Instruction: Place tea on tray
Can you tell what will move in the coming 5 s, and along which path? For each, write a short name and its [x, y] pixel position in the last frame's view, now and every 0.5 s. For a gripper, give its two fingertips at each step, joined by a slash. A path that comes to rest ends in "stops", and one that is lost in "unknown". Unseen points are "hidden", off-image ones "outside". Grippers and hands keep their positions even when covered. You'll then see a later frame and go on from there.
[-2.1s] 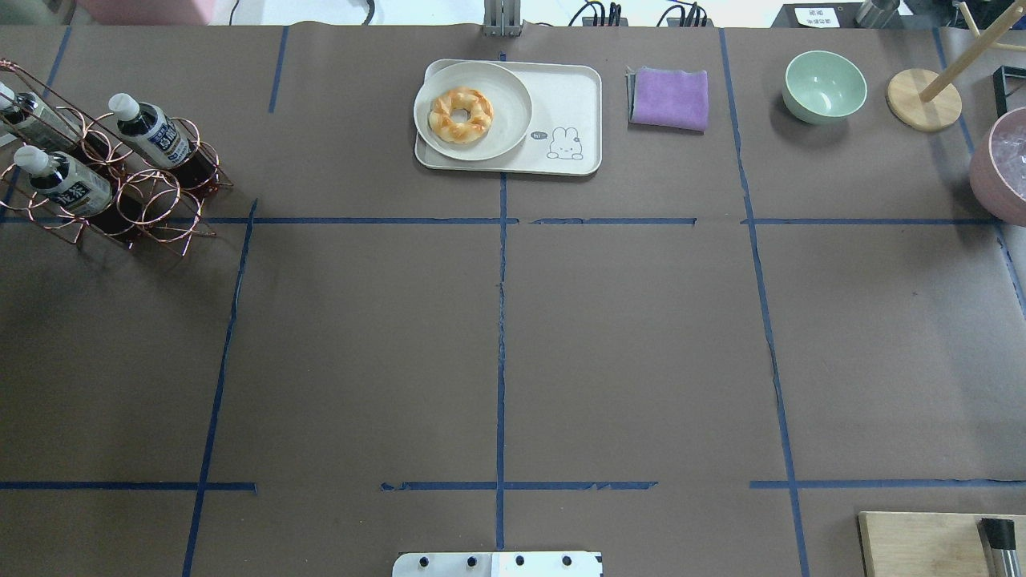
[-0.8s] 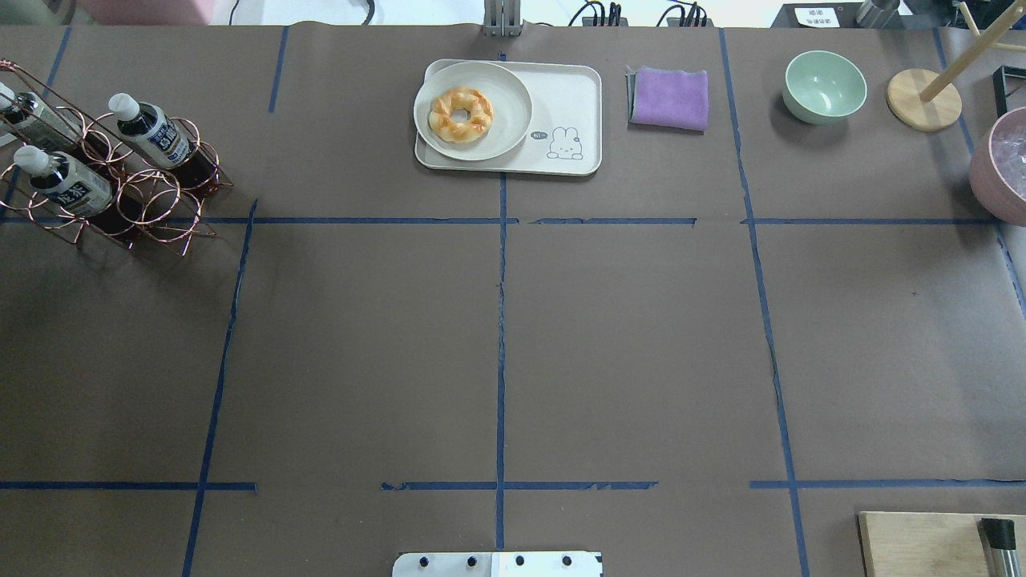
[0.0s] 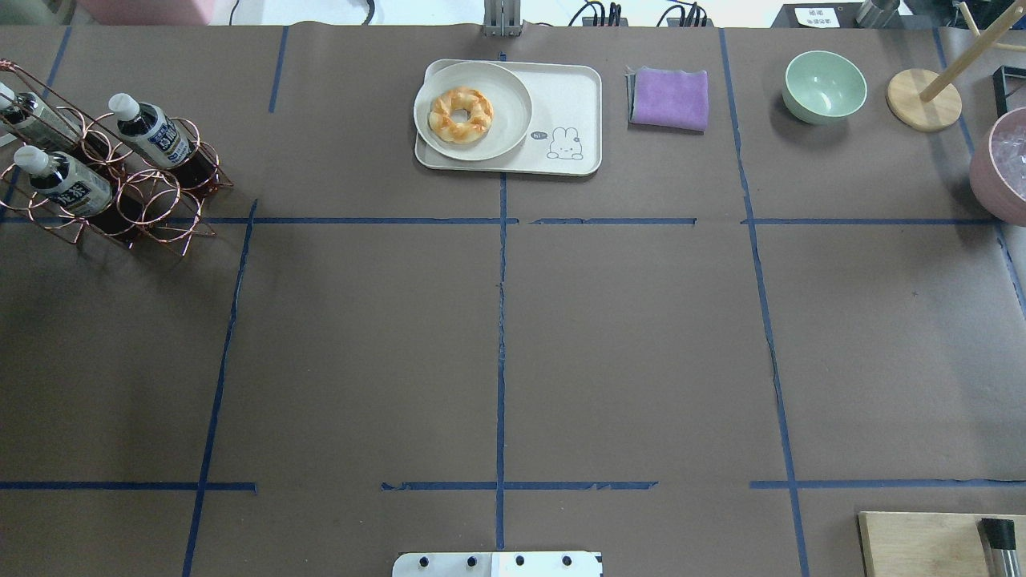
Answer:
dark tea bottle with white cap: [82, 192] [82, 192] [82, 192] [82, 192] [82, 192] [82, 192] [83, 192] [86, 190] [68, 173] [47, 162] [25, 154]
robot's left gripper: outside outside outside/[32, 160] [3, 163]/[56, 164] [14, 164]/[59, 165] [25, 160]/[66, 161] [29, 157]/[64, 159] [33, 152]/[57, 153] [5, 128]/[30, 128] outside outside

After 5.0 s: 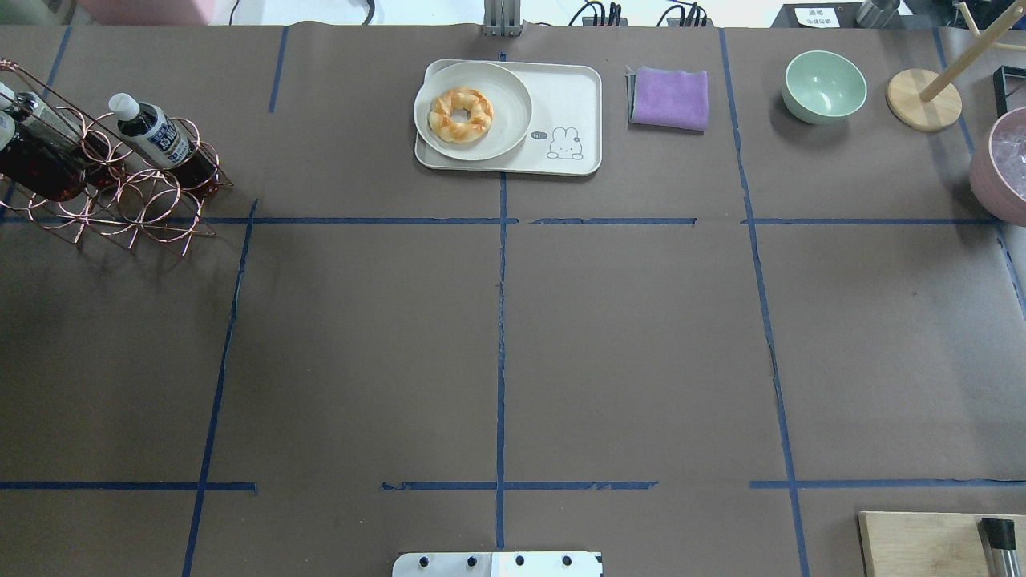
dark tea bottle with white cap: [24, 154] [48, 162] [122, 173] hidden hidden hidden hidden hidden hidden hidden [487, 244]
robot's left gripper: outside outside [42, 109]/[68, 104] [224, 137]/[254, 132] [399, 167]/[427, 162] [477, 185]/[503, 181] [482, 204]/[510, 200] [449, 214]/[513, 207] [373, 212]/[452, 211] [253, 232]/[329, 233] [32, 215]/[106, 228]

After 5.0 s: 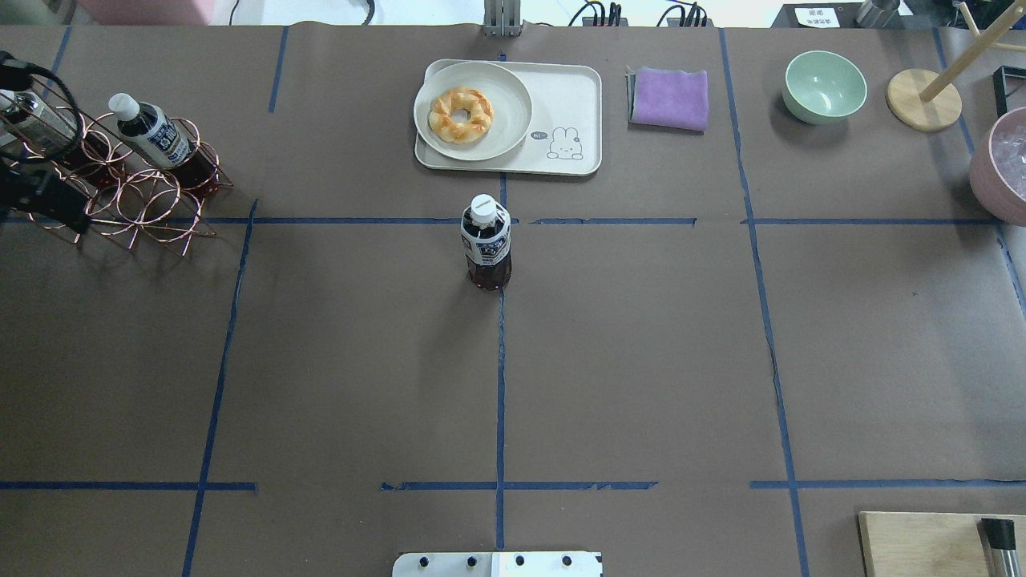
robot's left gripper: [21, 214]/[95, 227] outside outside stops
robot's right gripper: outside outside outside [946, 190]/[1010, 185] [711, 165]/[781, 173] [568, 171]/[642, 183] [475, 185]/[548, 193] [455, 207]/[517, 211] [458, 204]/[506, 206] [464, 202]/[504, 204] [469, 206]/[500, 207]

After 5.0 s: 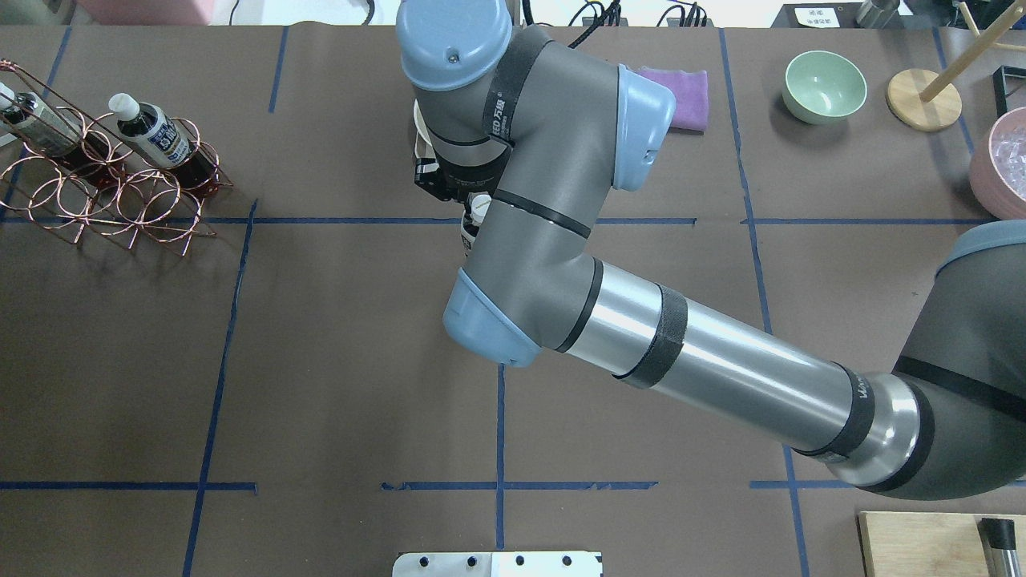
dark tea bottle with white cap: [487, 244] [507, 181] [544, 134] [578, 97] [576, 99] stops
robot's right gripper: [470, 206]/[500, 207] [492, 155]/[517, 156] [544, 55]/[568, 55] [574, 38]/[597, 38] [570, 45]/[593, 45] [548, 46]/[598, 46] [541, 4]/[611, 8] [658, 23]/[732, 19] [871, 98]/[941, 78] outside outside

